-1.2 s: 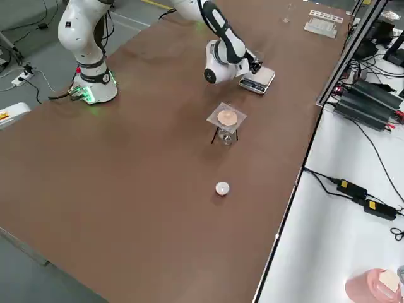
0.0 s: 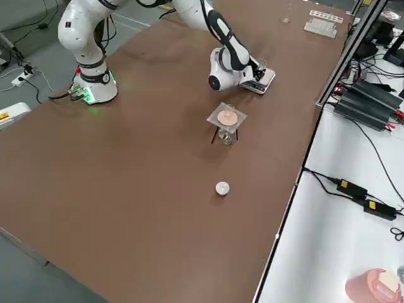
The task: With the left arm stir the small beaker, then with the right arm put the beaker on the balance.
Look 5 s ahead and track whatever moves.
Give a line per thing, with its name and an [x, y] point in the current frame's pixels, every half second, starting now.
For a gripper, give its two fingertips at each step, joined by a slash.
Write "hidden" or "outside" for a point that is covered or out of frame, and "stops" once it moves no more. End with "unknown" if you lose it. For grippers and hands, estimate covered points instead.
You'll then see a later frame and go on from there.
robot's right gripper: [265, 70]/[257, 63] [266, 71]/[257, 63] [268, 73]/[256, 63] [265, 75]/[254, 64] [267, 71]/[256, 60] [270, 64]/[259, 53] [271, 61]/[261, 48] [271, 56]/[263, 42] [270, 52]/[265, 36] [270, 49]/[268, 32] [264, 50]/[265, 32]

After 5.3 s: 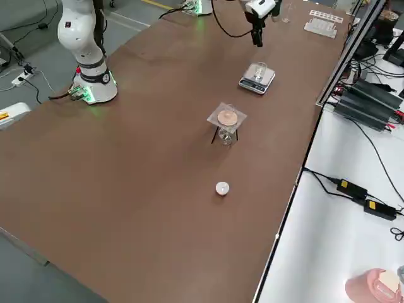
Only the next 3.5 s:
robot's right gripper: [260, 45]/[263, 27] [249, 45]/[254, 30] [233, 55]/[242, 40] [213, 55]/[226, 41] [204, 46]/[219, 32] [198, 37]/[215, 24] [194, 41]/[211, 29] [196, 45]/[212, 33]

